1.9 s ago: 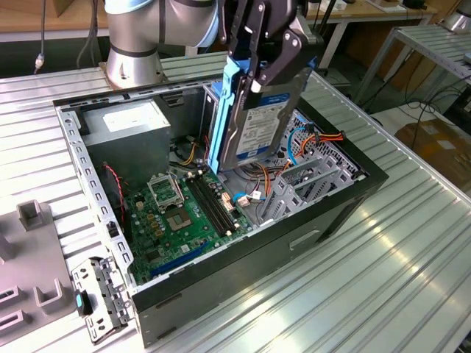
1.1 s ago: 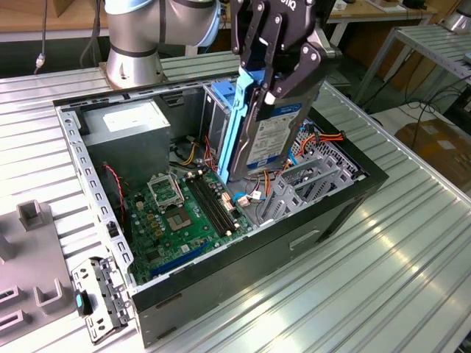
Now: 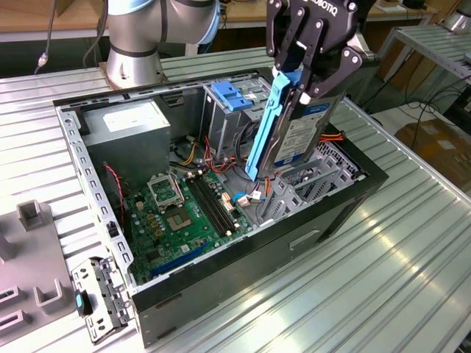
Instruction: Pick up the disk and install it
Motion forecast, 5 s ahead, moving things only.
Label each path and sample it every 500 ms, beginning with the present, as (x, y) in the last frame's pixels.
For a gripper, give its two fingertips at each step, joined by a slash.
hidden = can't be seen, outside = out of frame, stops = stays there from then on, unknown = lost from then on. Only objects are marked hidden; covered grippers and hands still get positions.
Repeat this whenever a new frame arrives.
hard disk in blue caddy: (299, 123) (302, 122) (302, 122) (302, 122) (308, 121) (314, 120) (320, 119) (324, 121) (328, 125) (329, 128) (329, 130)
gripper: (280, 101)/(294, 115) (282, 101)/(296, 115) (282, 101)/(296, 115) (282, 101)/(296, 115) (287, 100)/(301, 113) (294, 99)/(308, 113) (304, 99)/(318, 112) (313, 100)/(327, 113) (317, 104)/(331, 116) (317, 109)/(331, 121) (317, 111)/(331, 123)

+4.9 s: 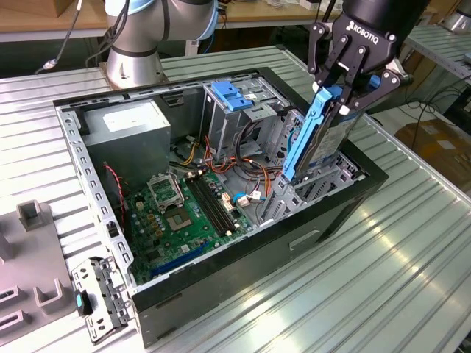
hard disk in blue caddy: (329, 130) (328, 131) (328, 133) (327, 134) (327, 135) (326, 136) (326, 137) (326, 137) (312, 162) (297, 188) (297, 188)
gripper: (317, 111)/(331, 123) (317, 112)/(330, 124) (316, 114)/(329, 126) (315, 116)/(329, 128) (314, 117)/(328, 129) (314, 118)/(327, 130) (314, 118)/(327, 130) (314, 118)/(327, 130) (312, 116)/(329, 132) (309, 120)/(328, 138) (305, 127)/(324, 145)

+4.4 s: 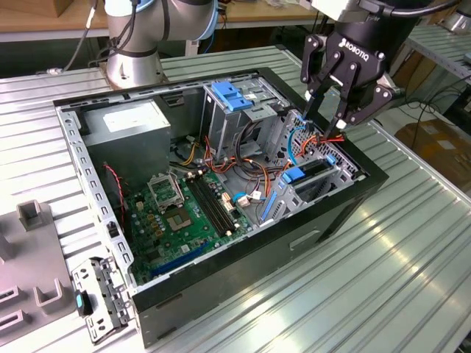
gripper: (309, 118)/(329, 136) (306, 126)/(325, 144) (306, 135)/(318, 147) (307, 145)/(311, 148) (308, 150)/(308, 150) (309, 151)/(310, 151) (307, 158)/(307, 159) (307, 159)/(307, 159) (307, 159)/(307, 159) (307, 159)/(307, 159) (310, 157)/(311, 158)

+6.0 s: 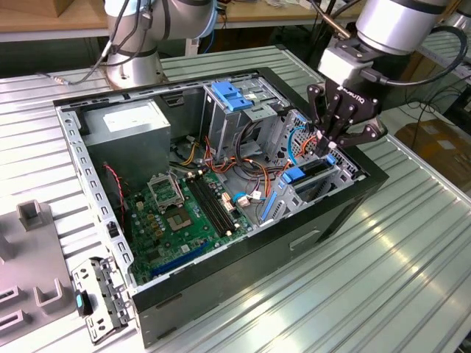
gripper: (319, 153)/(320, 153) (329, 148)/(330, 148) (332, 146)/(333, 147) (335, 142)/(336, 142) (340, 140)/(341, 140) (348, 134)/(349, 134) (348, 129)/(352, 131) (347, 128)/(354, 132) (347, 128)/(354, 132) (346, 129)/(353, 133) (343, 131)/(355, 136)

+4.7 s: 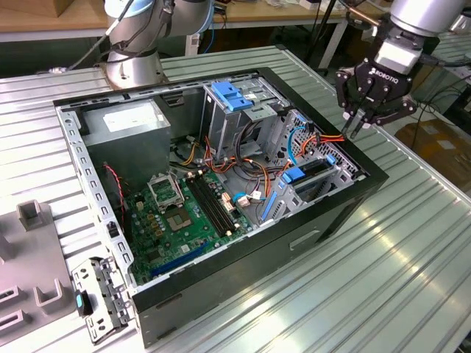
gripper: (346, 130)/(353, 134) (342, 132)/(354, 137) (342, 134)/(354, 137) (341, 134)/(352, 138) (343, 135)/(350, 137) (347, 132)/(350, 133) (342, 134)/(346, 135) (340, 135)/(344, 136) stops

